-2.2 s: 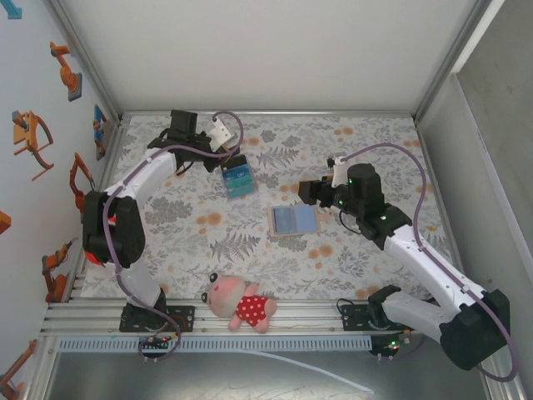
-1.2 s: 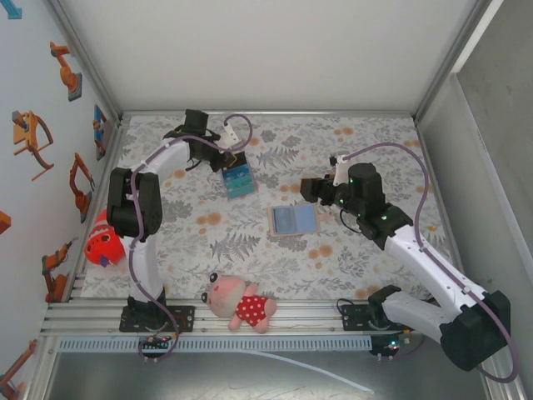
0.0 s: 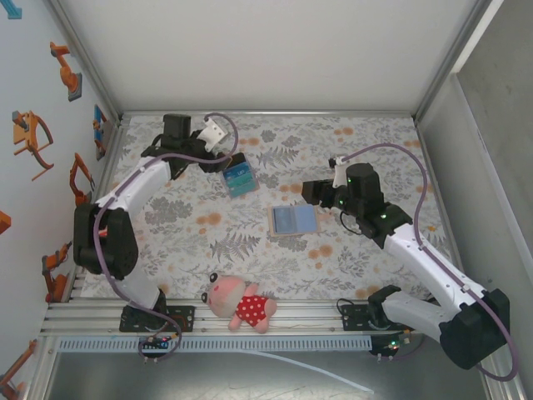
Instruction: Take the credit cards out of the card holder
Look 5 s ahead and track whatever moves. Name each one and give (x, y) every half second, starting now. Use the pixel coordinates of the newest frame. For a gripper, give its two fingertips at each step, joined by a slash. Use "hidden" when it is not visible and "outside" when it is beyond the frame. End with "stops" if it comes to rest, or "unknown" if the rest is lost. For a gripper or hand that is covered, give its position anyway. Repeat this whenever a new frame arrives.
robot's left gripper: (217, 143)/(229, 158) (196, 159)/(221, 171) (176, 180)/(203, 179) (170, 186)/(195, 176) (170, 187)/(194, 176) (170, 187)/(194, 176) (178, 187)/(203, 179) (201, 188)/(228, 185) (206, 188)/(235, 185) (209, 190)/(238, 188) (223, 195)/(252, 199)
robot's right gripper: (304, 185)/(322, 183) (293, 208)/(310, 205) (281, 220)/(294, 217) (276, 225)/(288, 221) (273, 228)/(287, 223) (275, 228)/(288, 224) (277, 227)/(286, 224) (283, 226)/(285, 225) (285, 226)/(285, 226) (285, 223)/(285, 223) (290, 220)/(292, 219)

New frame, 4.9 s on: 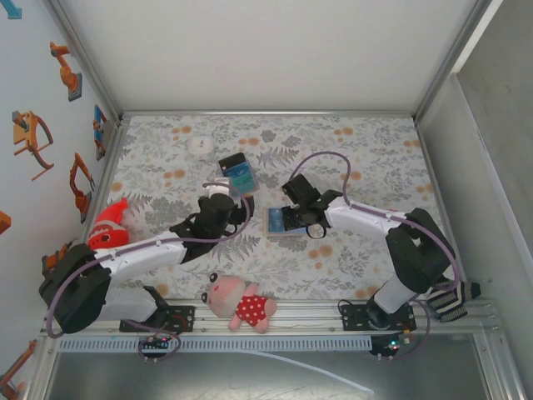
robot's left gripper: (218, 195)/(247, 197) (242, 200)/(270, 209) (243, 208)/(270, 218) (243, 209)/(270, 218) (244, 214)/(270, 222) (243, 216)/(270, 225) stops
robot's right gripper: (289, 219)/(289, 219) (299, 220)/(304, 220) (312, 221)/(318, 222) (304, 212)/(309, 213) (293, 216)/(297, 218) (290, 214)/(294, 215) (286, 219)/(289, 221) (284, 219)/(286, 219) (283, 219)/(285, 220) (285, 220)/(285, 220) (287, 222)/(287, 222)

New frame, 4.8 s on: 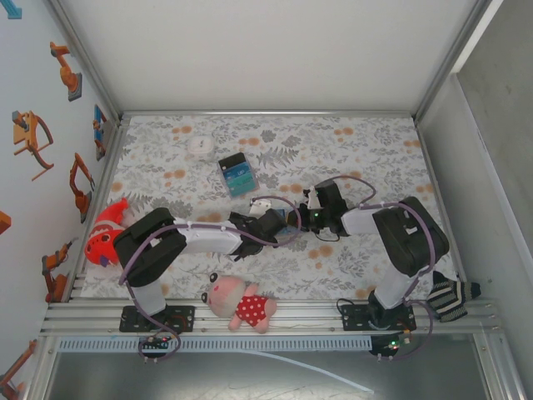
blue VIP credit card: (279, 221) (281, 222) (285, 222) (286, 222) (286, 222) (286, 223) (289, 222) (294, 215) (293, 201) (291, 192) (284, 197)
robot's left gripper: (241, 217)/(267, 226) (241, 216)/(268, 225) (244, 212)/(271, 221) (250, 208)/(275, 219) (249, 209)/(274, 220) (249, 210)/(275, 220) (249, 210)/(275, 220) (247, 210)/(273, 221) (234, 183)/(264, 191) (232, 173)/(258, 186) (262, 180)/(270, 198)
robot's right gripper: (286, 221)/(286, 221) (289, 221)/(289, 221) (293, 223)/(293, 223) (296, 222)/(296, 222) (296, 221)/(298, 222) (288, 219)/(291, 221) (292, 218)/(292, 218) (301, 214)/(301, 214) (305, 201)/(305, 201) (295, 190)/(295, 190) (288, 194)/(288, 194)

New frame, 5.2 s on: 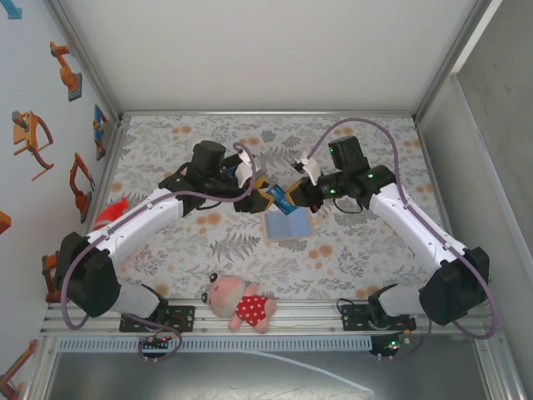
blue VIP credit card: (281, 199) (279, 201) (273, 200) (264, 189) (263, 184) (265, 187) (270, 198) (273, 202) (273, 205) (264, 195) (256, 185)
robot's left gripper: (268, 187)/(273, 202) (273, 203)/(273, 203) (271, 204)/(271, 204) (259, 196)/(259, 196) (261, 190)/(261, 190) (253, 182)/(265, 202) (243, 170)/(258, 200) (263, 187)/(268, 200) (270, 197)/(270, 201) (270, 201)/(270, 201) (254, 188)/(254, 188)
robot's right gripper: (286, 197)/(286, 197) (282, 197)/(282, 197) (282, 199)/(290, 186) (282, 196)/(292, 182) (270, 186)/(272, 179) (269, 186)/(269, 186) (277, 199)/(277, 199) (277, 203)/(277, 203) (277, 205)/(277, 205) (277, 204)/(277, 204) (284, 196)/(293, 182)

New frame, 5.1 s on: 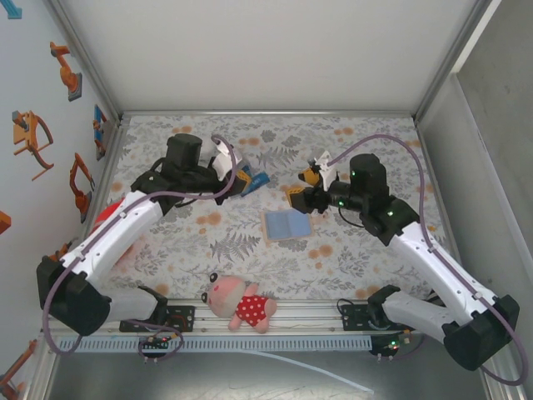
blue VIP credit card: (254, 183) (241, 171) (235, 166) (236, 168) stops
robot's left gripper: (249, 182)/(249, 182) (241, 166)/(241, 166) (234, 163)/(234, 163) (235, 165)/(235, 165) (234, 166)/(235, 169) (230, 159)/(236, 169) (221, 169)/(242, 186) (186, 184)/(213, 186) (162, 187)/(191, 180) (157, 194)/(184, 183) (159, 194)/(186, 184)
robot's right gripper: (286, 192)/(298, 178) (295, 180)/(322, 168) (300, 178)/(328, 170) (300, 178)/(328, 170) (300, 178)/(328, 171) (301, 183)/(321, 179) (293, 211)/(304, 208) (289, 226)/(296, 223) (273, 226)/(280, 223) (268, 234)/(281, 227) (268, 234)/(282, 228)

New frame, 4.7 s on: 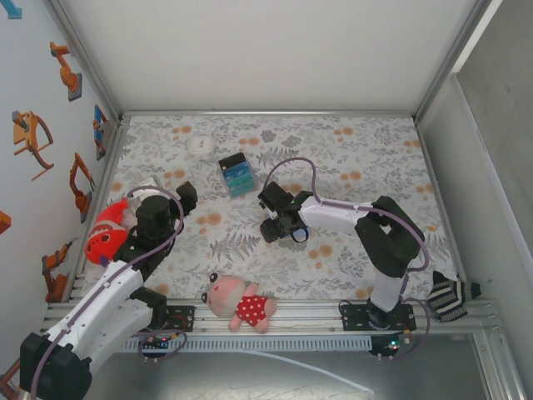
robot's left gripper: (158, 196)/(185, 185) (160, 194)/(187, 184) (162, 193)/(190, 184) (166, 186)/(194, 179) (178, 186)/(206, 182) (203, 192)/(230, 193) (241, 206)/(267, 218) (241, 210)/(266, 222) stops
robot's right gripper: (268, 234)/(282, 228) (269, 233)/(281, 228) (275, 229)/(280, 227) (281, 223)/(285, 222) (293, 222)/(303, 219) (311, 219)/(322, 219) (308, 211)/(318, 213) (294, 215)/(301, 217) (291, 217)/(298, 219) (289, 217)/(296, 220) (286, 219)/(291, 221)

